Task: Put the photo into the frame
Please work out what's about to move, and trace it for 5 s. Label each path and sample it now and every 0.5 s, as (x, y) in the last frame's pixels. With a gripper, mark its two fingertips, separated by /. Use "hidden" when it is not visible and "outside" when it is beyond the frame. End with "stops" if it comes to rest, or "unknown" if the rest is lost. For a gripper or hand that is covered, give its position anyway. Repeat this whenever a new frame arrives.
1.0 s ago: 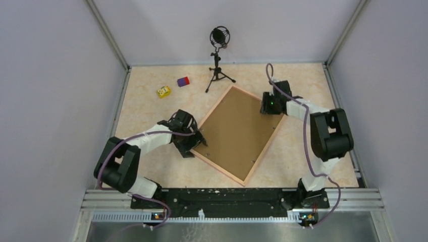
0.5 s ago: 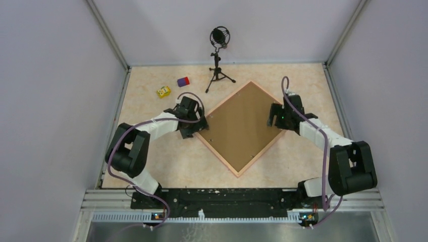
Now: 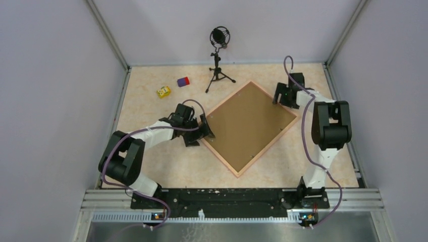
pink picture frame with photo: (246, 127) (244, 126) (243, 126) (243, 126) (242, 125) (237, 123) (236, 121) (234, 120) (237, 115) (252, 106) (243, 89)
robot's left gripper: (200, 144)/(214, 137) (197, 133)/(211, 127) (190, 129)/(203, 123) (194, 126)/(200, 123) (194, 125)/(196, 124) (190, 127)/(206, 126) (245, 148)/(249, 168) (250, 136)/(251, 147) (249, 137)/(249, 140) (257, 122)/(259, 126) (238, 86)/(243, 88)
robot's right gripper: (274, 102)/(288, 106) (285, 122)/(288, 123) (283, 125)/(287, 126) (283, 125)/(287, 126) (281, 125)/(287, 127) (282, 129)/(282, 129) (282, 132)/(282, 132) (281, 131)/(281, 132) (280, 127)/(280, 127) (304, 89)/(318, 94) (324, 77)/(339, 84)

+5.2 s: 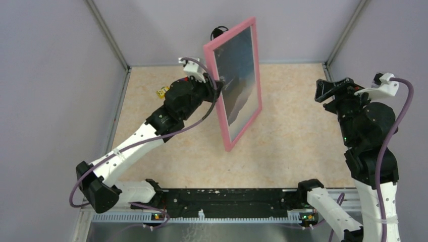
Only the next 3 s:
pink picture frame with photo: (236, 82) (262, 111) (286, 123) (298, 128) (301, 132) (302, 135) (302, 136)
robot's left gripper: (221, 82)/(225, 82) (236, 104)/(238, 103) (261, 100)/(263, 98) (268, 113)/(270, 111) (271, 117)/(274, 115) (244, 110)/(257, 108) (190, 54)/(211, 63)
robot's right gripper: (320, 79)/(335, 85) (310, 84)/(324, 90) (310, 87)/(324, 92) (309, 88)/(324, 93) (307, 90)/(322, 95) (302, 89)/(320, 95) (304, 86)/(328, 89)

